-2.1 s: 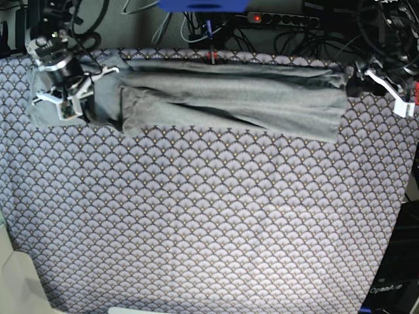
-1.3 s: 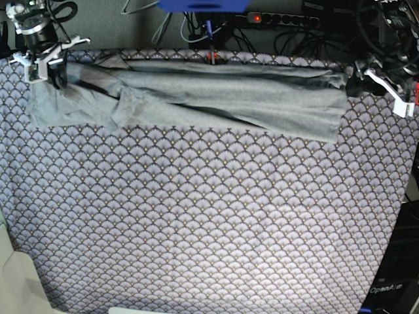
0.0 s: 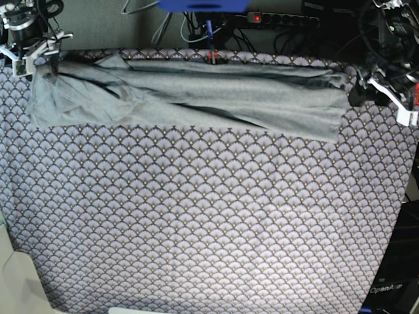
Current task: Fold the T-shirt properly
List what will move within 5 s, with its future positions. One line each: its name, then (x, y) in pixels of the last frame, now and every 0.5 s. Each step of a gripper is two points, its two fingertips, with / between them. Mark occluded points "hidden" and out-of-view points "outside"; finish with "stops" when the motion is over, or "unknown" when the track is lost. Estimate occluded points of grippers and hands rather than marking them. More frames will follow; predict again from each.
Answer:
grey T-shirt: (192, 96) (192, 96) (192, 96) (192, 96) (186, 96) (172, 96) (158, 97) (142, 96) (137, 96) stops
robot's left gripper: (359, 89)/(337, 87) (348, 98)/(326, 97) (324, 107)/(301, 104) (319, 96)/(296, 91) (315, 88)/(299, 83) (285, 83)/(282, 82) (252, 115)/(248, 113) (196, 97)/(192, 95) (165, 87)/(162, 85) (164, 90)/(153, 81) (167, 105)/(146, 84)
robot's right gripper: (65, 69)/(44, 73) (48, 89)/(25, 92) (47, 103)/(23, 105) stops

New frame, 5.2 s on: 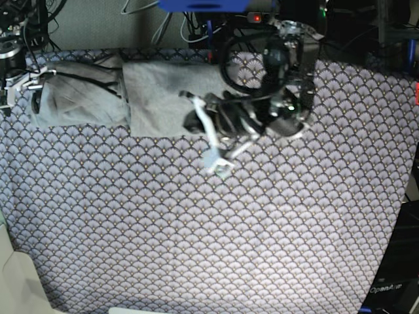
grey T-shirt: (138, 97) (139, 97) (138, 97) (138, 97) (138, 97) (137, 97) (140, 98) (143, 99) (149, 100) (164, 101) (174, 103)
robot's left gripper: (182, 107)/(181, 106) (194, 81)/(193, 81) (198, 83)/(198, 83) (199, 87)/(199, 87) (201, 93)/(201, 92) (207, 104)/(207, 104) (247, 98)/(247, 98) (247, 95)/(247, 95) (275, 96)/(275, 96) (294, 85)/(294, 85) (295, 81)/(295, 81)
robot's right gripper: (47, 105)/(23, 107) (44, 113)/(21, 114) (46, 117)/(24, 120) (44, 106)/(27, 102) (43, 97)/(27, 94) (60, 90)/(44, 87) (73, 94)/(57, 92) (70, 91)/(68, 91) (89, 100)/(86, 101) (126, 96)/(124, 98) (143, 109)/(140, 110)

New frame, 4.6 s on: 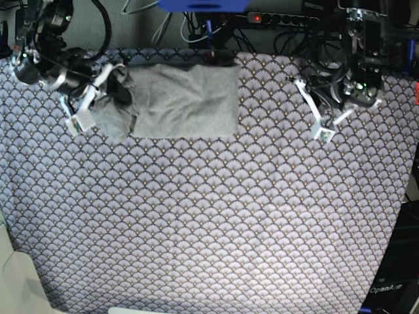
grey T-shirt: (167, 101) (176, 104) (181, 104) (187, 103) (189, 101) (190, 100) (190, 100) (190, 100) (190, 100) (187, 102) (182, 105)
robot's left gripper: (294, 82)/(294, 82) (295, 81)/(295, 81) (295, 82)/(295, 82) (294, 80)/(294, 80) (294, 83)/(294, 83) (295, 79)/(295, 79) (296, 67)/(296, 67) (270, 49)/(270, 49) (242, 73)/(242, 73) (231, 90)/(231, 90) (210, 120)/(210, 119)
robot's right gripper: (133, 102)/(130, 104) (147, 113)/(144, 115) (193, 111)/(190, 113) (205, 107)/(201, 112) (220, 95)/(208, 111) (234, 103)/(223, 121) (157, 119)/(156, 121) (101, 117)/(99, 118) (117, 96)/(115, 97) (138, 74)/(137, 75) (154, 54)/(153, 55)

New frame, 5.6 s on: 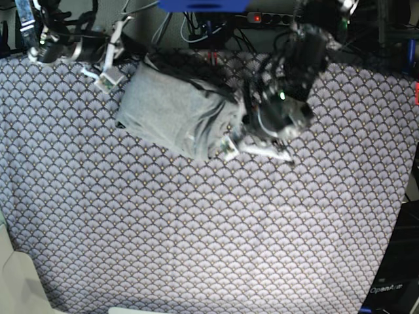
robot's left gripper: (250, 118)/(250, 117) (230, 61)/(230, 61) (231, 60)/(231, 60) (224, 89)/(224, 89) (202, 119)/(202, 119) (209, 130)/(209, 130) (284, 127)/(284, 127) (320, 92)/(320, 92) (293, 98)/(293, 98) (297, 98)/(296, 98) (295, 103)/(295, 103)
robot's right gripper: (148, 53)/(147, 54) (110, 95)/(109, 96) (111, 120)/(109, 121) (135, 101)/(134, 102) (154, 81)/(153, 82) (144, 81)/(142, 82) (99, 105)/(98, 106) (132, 107)/(130, 109) (162, 95)/(161, 97) (185, 78)/(183, 80) (176, 83)/(175, 84)

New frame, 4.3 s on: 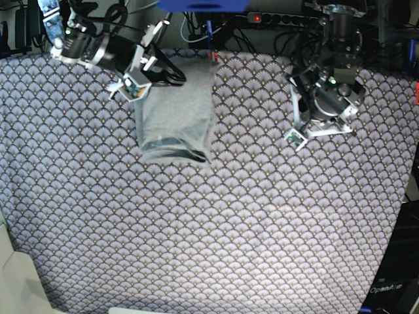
robot's left gripper: (297, 98)/(297, 98) (297, 92)/(296, 92) (275, 142)/(275, 142) (214, 139)/(214, 139) (211, 130)/(211, 130) (211, 120)/(211, 120) (209, 134)/(208, 134) (231, 154)/(231, 154) (297, 138)/(296, 138) (340, 96)/(340, 96) (353, 93)/(353, 93)
robot's right gripper: (183, 79)/(182, 81) (178, 85)/(176, 86) (177, 81)/(176, 83) (182, 79)/(180, 80) (189, 79)/(187, 81) (187, 80)/(186, 81) (185, 80)/(184, 81) (182, 78)/(181, 80) (194, 70)/(193, 72) (204, 73)/(203, 75) (204, 73)/(203, 75)

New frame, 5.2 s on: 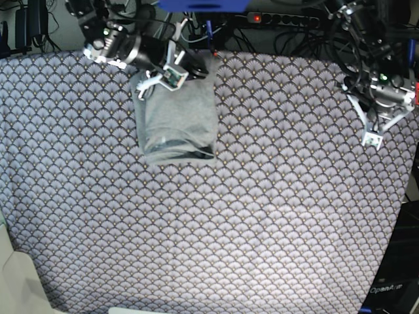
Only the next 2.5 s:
robot's left gripper: (353, 93)/(353, 93) (351, 88)/(351, 88) (314, 49)/(314, 49) (283, 3)/(283, 3) outside outside
robot's right gripper: (204, 71)/(203, 73) (146, 112)/(144, 114) (48, 88)/(46, 88) (35, 11)/(34, 11) outside outside

